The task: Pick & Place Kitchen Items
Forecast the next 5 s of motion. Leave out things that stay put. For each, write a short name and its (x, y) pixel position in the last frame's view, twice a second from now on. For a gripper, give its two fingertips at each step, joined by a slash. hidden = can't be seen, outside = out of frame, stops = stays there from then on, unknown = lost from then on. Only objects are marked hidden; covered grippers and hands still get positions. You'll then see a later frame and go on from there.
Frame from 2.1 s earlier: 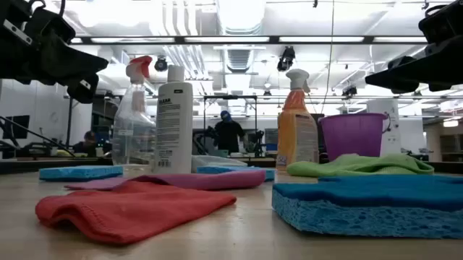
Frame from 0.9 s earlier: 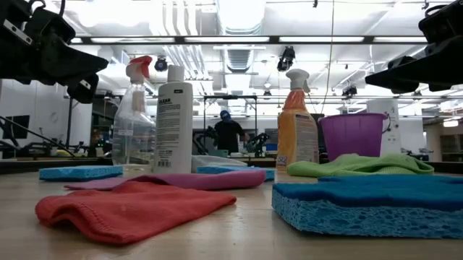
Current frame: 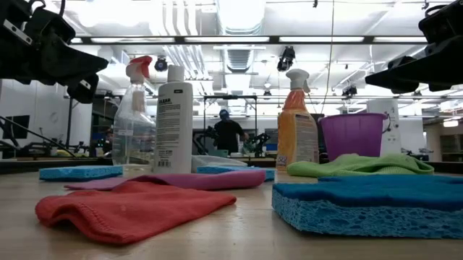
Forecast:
robot's left gripper: (104, 62)/(104, 62) (104, 61)/(104, 61) (104, 62)/(104, 61) (105, 62)/(105, 62) (108, 59)/(108, 59) (111, 64)/(111, 64) (110, 47)/(110, 46) (113, 58)/(112, 56) (126, 50)/(116, 25) (143, 20)/(138, 19) outside
robot's right gripper: (387, 76)/(367, 82) (387, 76)/(367, 82) (387, 76)/(367, 82) (387, 76)/(367, 82) (387, 76)/(367, 82) (379, 88)/(363, 74) (386, 51)/(365, 64) (376, 55)/(361, 72) (372, 78)/(358, 91) (370, 88)/(357, 99) (370, 95)/(356, 105)

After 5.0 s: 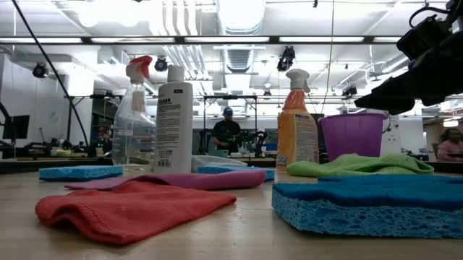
clear spray bottle with red trigger: (135, 121) (135, 121) (135, 121) (135, 121) (134, 121) (133, 121) (130, 121) (128, 107) (144, 73) (158, 53) (171, 38)
white plastic bottle: (174, 124) (174, 124) (174, 124) (174, 124) (174, 124) (174, 124) (174, 124) (174, 124) (174, 124) (138, 145) (94, 171)
robot's left gripper: outside (142, 23)/(136, 18) (134, 50)/(126, 51) (141, 55)/(133, 55) (143, 66)/(134, 67) (141, 66)/(132, 66) (133, 66)/(130, 66) (124, 52)/(123, 52) (136, 13)/(136, 6) outside outside
robot's right gripper: (370, 95)/(356, 105) (369, 93)/(354, 105) (371, 94)/(354, 106) (374, 99)/(356, 110) (375, 108)/(357, 117) (377, 110)/(358, 119) (378, 110)/(358, 119) (378, 110)/(358, 119) (381, 110)/(360, 119) stops

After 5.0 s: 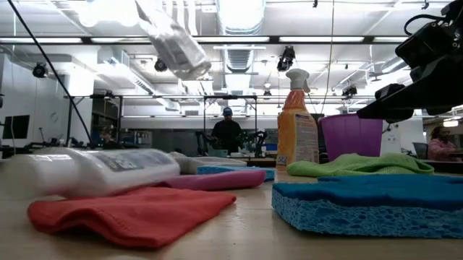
clear spray bottle with red trigger: (171, 38) (161, 7) hidden hidden hidden hidden hidden hidden hidden hidden hidden
robot's right gripper: (380, 106)/(359, 116) (380, 107)/(359, 116) (379, 102)/(357, 113) (377, 98)/(356, 110) (376, 96)/(356, 108) stops

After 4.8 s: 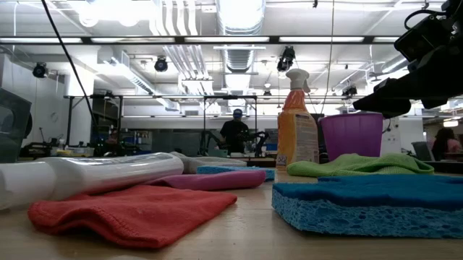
robot's left gripper: outside outside outside outside outside outside (188, 16)/(191, 7) (187, 21)/(189, 12) (184, 23)/(185, 15) (183, 25)/(184, 17) (183, 26)/(184, 18)
robot's right gripper: (374, 96)/(354, 107) (374, 96)/(354, 107) (373, 93)/(354, 105) (369, 67)/(348, 83) (346, 42)/(335, 56) (306, 37)/(298, 41) (288, 55)/(283, 57) (280, 52)/(275, 57) (298, 64)/(293, 64) (295, 80)/(290, 81) (300, 85)/(298, 86)

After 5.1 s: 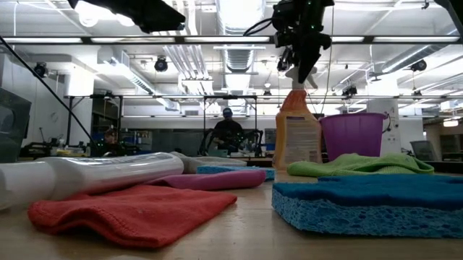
orange spray bottle: (297, 128) (272, 114) (246, 100) (237, 97) (233, 95) (230, 93) (229, 92) (229, 91) (210, 70) (159, 18) hidden
robot's left gripper: (182, 25)/(183, 17) (159, 6)/outside (175, 22)/(172, 5) (225, 37)/(229, 23) (249, 52)/(256, 42) (252, 51)/(257, 45) (252, 50)/(255, 46) (249, 49)/(252, 46) (221, 20)/(223, 16) outside outside
robot's right gripper: (300, 83)/(297, 85) (286, 63)/(284, 67) (270, 49)/(266, 53) (262, 48)/(259, 52) (260, 47)/(257, 51) (256, 44)/(253, 48) (248, 32)/(242, 40) outside/(230, 8) outside outside outside/(274, 9)

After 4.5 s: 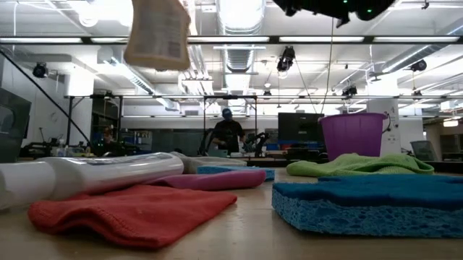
clear spray bottle with red trigger: hidden hidden hidden hidden hidden hidden hidden (6, 68) (14, 61) stops
gray plastic bin: (10, 130) (10, 130) (10, 130) (10, 130) (10, 130) (10, 130) (12, 130) (22, 132) (28, 133) stops
robot's right gripper: outside outside/(274, 9) (270, 11)/(268, 22) (265, 23)/(263, 34) (264, 25)/(262, 37) (264, 29)/(262, 42) (264, 32)/(262, 45) (264, 34)/(262, 48) (264, 35)/(262, 49) (264, 35)/(262, 50) (261, 43)/(260, 57)

